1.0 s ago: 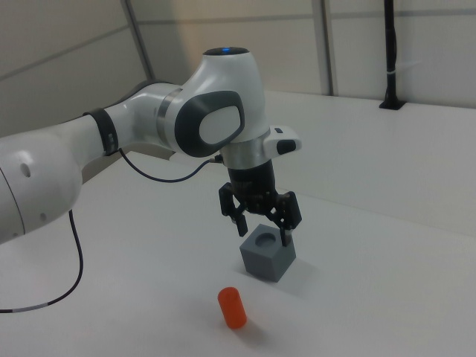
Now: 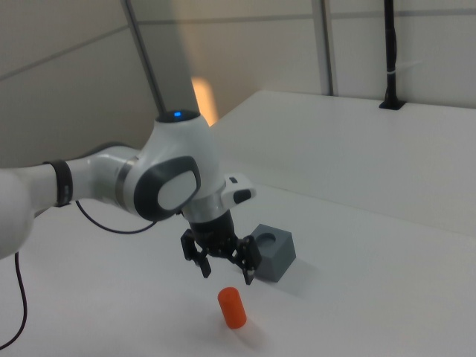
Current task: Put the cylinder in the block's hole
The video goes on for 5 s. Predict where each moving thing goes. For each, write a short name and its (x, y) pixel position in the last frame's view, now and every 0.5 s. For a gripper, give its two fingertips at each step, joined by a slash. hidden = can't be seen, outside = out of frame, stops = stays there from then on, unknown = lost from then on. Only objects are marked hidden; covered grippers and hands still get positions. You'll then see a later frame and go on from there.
orange cylinder: (232, 308) (233, 292) (233, 277) (237, 260) (254, 237) (263, 226) (262, 230) stops
gripper: (249, 281)/(210, 275) (246, 300)/(210, 296) (240, 299)/(220, 298) (243, 241)/(223, 238) (267, 216)/(247, 213) (270, 219)/(251, 216) (269, 227)/(250, 224) (273, 228)/(246, 223) (278, 237)/(239, 231) (274, 246)/(234, 237) (274, 246)/(235, 236)

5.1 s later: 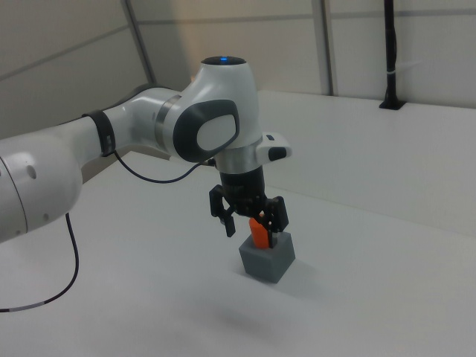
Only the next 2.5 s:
gripper: (272, 245)/(234, 235) (272, 252)/(234, 242) (279, 262)/(241, 252) (282, 263)/(244, 252) stops

